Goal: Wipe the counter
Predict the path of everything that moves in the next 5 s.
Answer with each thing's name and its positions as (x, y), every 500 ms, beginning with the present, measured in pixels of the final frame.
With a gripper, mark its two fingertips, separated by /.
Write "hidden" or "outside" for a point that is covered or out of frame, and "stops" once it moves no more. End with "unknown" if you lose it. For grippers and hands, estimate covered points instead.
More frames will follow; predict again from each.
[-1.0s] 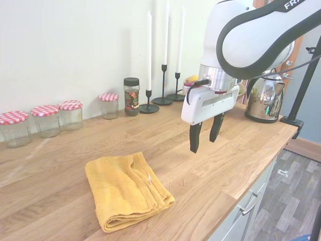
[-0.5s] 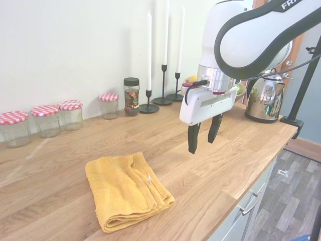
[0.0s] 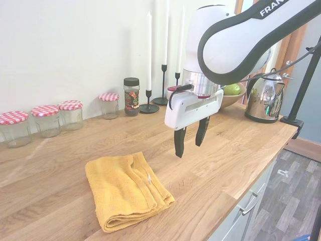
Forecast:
yellow folded towel: (127, 191) (127, 191) (127, 191) (127, 191) (127, 191) (120, 193) (115, 197) (113, 199) (117, 196) (135, 181) (164, 156)
robot gripper: (179, 157)/(198, 146) (153, 164)/(176, 149) (139, 174)/(163, 157) (124, 185)/(150, 165) (110, 195)/(138, 174) (101, 198)/(128, 177) (97, 201)/(117, 183) (99, 200)/(111, 187) (104, 197)/(114, 186) (123, 182)/(131, 173) (155, 159)/(162, 151)

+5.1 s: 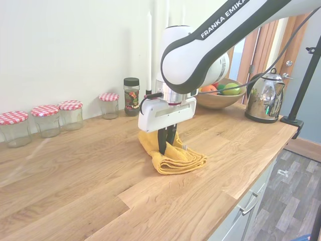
yellow folded towel: (171, 151) (188, 141) (207, 134) (221, 129) (220, 130) (207, 135) (194, 140) (178, 152) (161, 169) (143, 186) (133, 195)
robot gripper: (162, 154)/(169, 147) (180, 144)/(187, 138) (199, 136)/(206, 131) (214, 131)/(220, 127) (214, 132)/(221, 127) (200, 137)/(207, 131) (186, 142)/(193, 136) (169, 154)/(176, 146) (149, 170)/(156, 161) (129, 187)/(135, 176) (118, 195)/(125, 184)

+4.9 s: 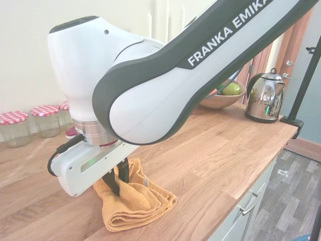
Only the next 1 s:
robot gripper: (118, 195)/(124, 184) (118, 195)/(126, 183) (119, 194)/(136, 176)

